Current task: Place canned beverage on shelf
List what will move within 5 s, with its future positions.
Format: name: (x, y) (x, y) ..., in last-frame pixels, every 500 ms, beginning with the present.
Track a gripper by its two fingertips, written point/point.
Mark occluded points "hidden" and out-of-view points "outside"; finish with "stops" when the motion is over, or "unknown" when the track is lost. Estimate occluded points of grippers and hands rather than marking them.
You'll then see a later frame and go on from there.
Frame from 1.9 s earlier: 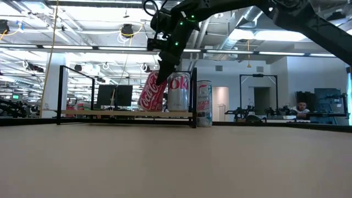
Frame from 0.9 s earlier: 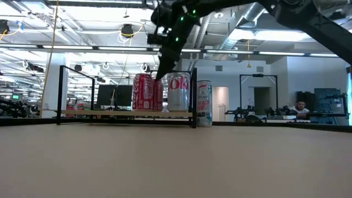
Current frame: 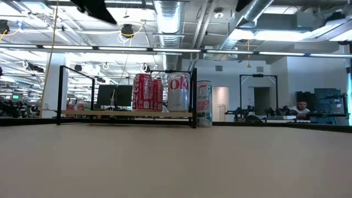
red Coca-Cola can: (142, 92) (142, 92) (145, 92) (148, 92) (152, 92) stops
robot's left gripper: (117, 25)/(118, 26) (126, 71)/(126, 71) (133, 91)/(133, 91) (140, 91)/(140, 91) (137, 93)/(137, 93) (125, 54)/(125, 54) (107, 11)/(107, 11) outside outside outside (39, 27)/(36, 22)
robot's right gripper: (239, 7)/(235, 21) (242, 23)/(230, 34) (249, 37)/(237, 42) (248, 38)/(236, 40) (246, 40)/(235, 43) (244, 39)/(234, 46) (227, 32)/(219, 47) (210, 43)/(204, 50) (212, 50)/(205, 55) (212, 51)/(205, 55) (208, 58)/(204, 59)

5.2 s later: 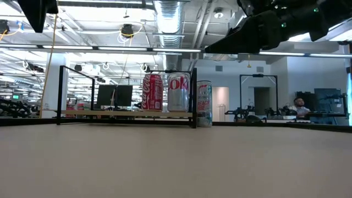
robot's left gripper: (40, 31)/(37, 27) (46, 48)/(42, 45) (55, 43)/(41, 32) (27, 18)/outside outside outside outside outside outside outside outside

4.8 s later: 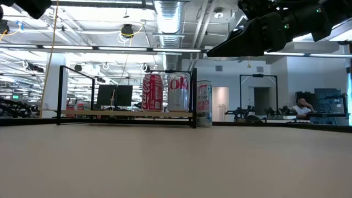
white and blue Celsius can: hidden (40, 57) (64, 66) (89, 75) (113, 84) stops
robot's left gripper: outside (40, 30)/(41, 14) (103, 45)/(106, 36) (115, 65)/(115, 60) (114, 67)/(115, 63) (116, 67)/(117, 63) (113, 64)/(113, 61) (114, 41)/(117, 37) (114, 32)/(118, 39) (100, 13)/(108, 22) (102, 18)/(108, 26)
robot's right gripper: (211, 63)/(205, 63) (208, 63)/(204, 63) (204, 64)/(203, 64) (205, 68)/(204, 67) (205, 69)/(205, 70) (206, 68)/(205, 69) (206, 69)/(205, 69) (207, 66)/(205, 68) (167, 41)/(172, 49) (109, 61)/(118, 60) (100, 72)/(101, 72)

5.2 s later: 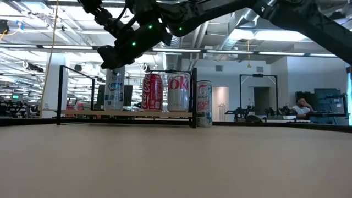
robot's left gripper: (102, 18)/(108, 26) (102, 18)/(108, 26) (102, 18)/(108, 27) (108, 18)/(114, 21) (124, 36)/(122, 28) (121, 44)/(122, 42) (124, 55)/(127, 53) (123, 49)/(132, 44) (113, 53)/(126, 48) (113, 60)/(126, 53) (114, 73)/(127, 68)
robot's right gripper: (104, 71)/(105, 71) (111, 70)/(112, 70) (107, 69)/(107, 69) (140, 46)/(140, 46) (210, 39)/(210, 39) (234, 46)/(233, 46) (234, 45)/(234, 45) (233, 47)/(233, 47) stops

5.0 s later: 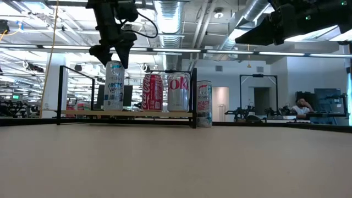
white and blue Celsius can: (114, 86) (114, 86) (120, 85) (126, 86) (129, 87) (131, 88) (132, 89) stops
robot's left gripper: (114, 73)/(127, 68) (111, 73)/(122, 69) (115, 72)/(120, 71) (124, 67)/(128, 64) (132, 73)/(133, 71) (132, 76)/(133, 74) (131, 76)/(133, 73) (133, 79)/(135, 76) (131, 79)/(132, 77) (132, 79)/(134, 76) (129, 80)/(131, 78)
robot's right gripper: (233, 49)/(233, 49) (233, 50)/(233, 50) (233, 50)/(233, 50) (233, 50)/(233, 50) (232, 55)/(232, 55) stops

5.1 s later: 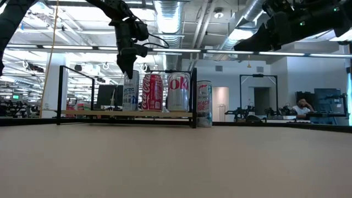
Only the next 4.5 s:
robot's left gripper: (129, 80)/(131, 78) (129, 80)/(131, 78) (131, 67)/(134, 65) (125, 48)/(128, 43) (106, 33)/(102, 20) (97, 28)/(99, 26) (79, 34)/(86, 37) (58, 14)/(64, 15) (52, 14)/(60, 17) (53, 18)/(60, 22)
robot's right gripper: (232, 57)/(232, 57) (232, 57)/(232, 57) (232, 57)/(232, 57) (233, 59)/(233, 59) (234, 51)/(234, 51) (224, 43)/(225, 46) (202, 73)/(207, 77) (200, 84)/(204, 87) (198, 94)/(203, 95) (203, 92)/(207, 93)

